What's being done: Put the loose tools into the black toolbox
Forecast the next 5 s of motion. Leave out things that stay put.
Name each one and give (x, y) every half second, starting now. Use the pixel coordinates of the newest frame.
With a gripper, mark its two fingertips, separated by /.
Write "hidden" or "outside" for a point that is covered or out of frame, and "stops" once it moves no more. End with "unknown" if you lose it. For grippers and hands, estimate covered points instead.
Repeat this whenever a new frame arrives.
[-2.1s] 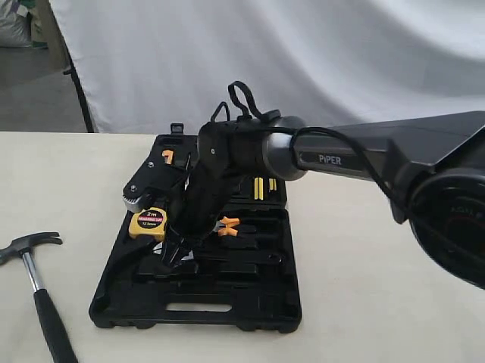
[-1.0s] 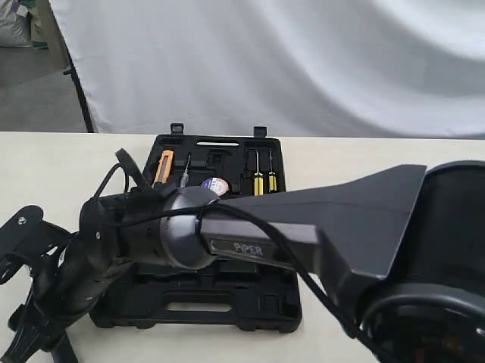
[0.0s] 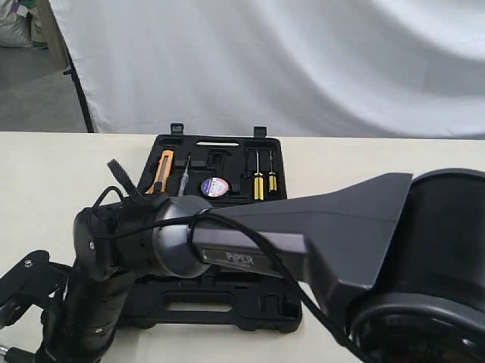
claw hammer with black handle: (15, 355) (75, 358) (134, 360) (164, 360) (173, 359) (173, 360) (172, 361) hidden (210, 349) (209, 334) (225, 290)
open black toolbox: (203, 234) (211, 233) (219, 231) (226, 230) (231, 228) stops
robot's right gripper: outside outside outside outside outside outside/(215, 348) outside/(158, 356) outside outside (188, 355)/(188, 340) (197, 309)/(196, 296)

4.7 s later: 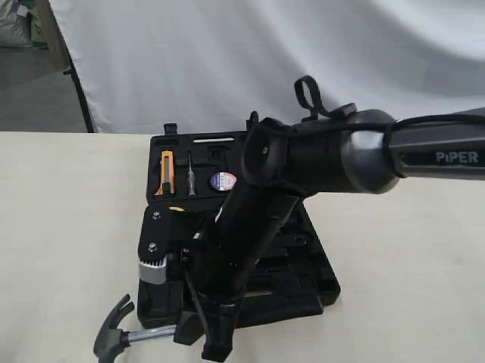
claw hammer with black handle: (208, 324) (236, 268) (238, 259) (232, 267) (231, 268) (229, 265) (228, 261) (227, 259) (228, 266) (227, 259) (227, 260)
robot's right gripper: (180, 344)/(180, 329) (220, 276)/(219, 264) (212, 259)/(211, 249) (217, 281)/(216, 270) (216, 281)/(215, 271) (216, 276)/(215, 265) (217, 282)/(213, 246) (233, 221)/(233, 219) (246, 264)/(246, 264) (220, 246)/(220, 246) (202, 276)/(202, 276)

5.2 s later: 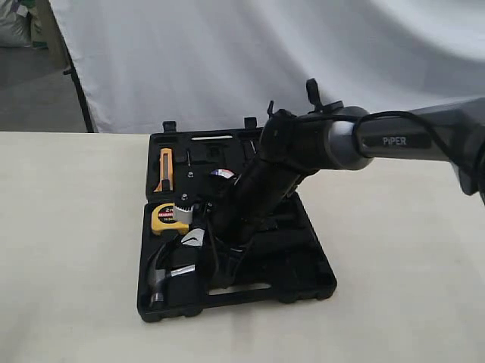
robot's right gripper: (202, 270)/(202, 270) (229, 264)/(229, 264) (229, 273)/(229, 272) (219, 259)/(219, 258) (185, 259)/(185, 259) (159, 278)/(159, 278) (188, 255)/(188, 255) (207, 275)/(207, 275) (214, 243)/(214, 242) (241, 248)/(241, 248) (247, 268)/(247, 268)

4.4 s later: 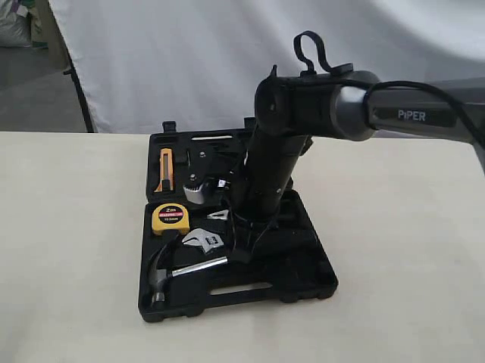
claw hammer with black handle: (228, 259) (225, 267) (223, 274) (221, 278) (221, 278) (218, 280) (212, 281) stops
open black toolbox: (230, 224) (229, 227) (227, 230) (227, 231) (227, 231) (223, 232) (218, 234) stops
robot's right gripper: (239, 245)/(239, 245) (248, 266)/(248, 265) (239, 270)/(239, 270) (229, 250)/(229, 250) (269, 264)/(270, 263) (260, 280)/(260, 280) (253, 242)/(253, 242) (285, 161)/(285, 161) (400, 262)/(400, 261) (449, 326)/(449, 326) outside

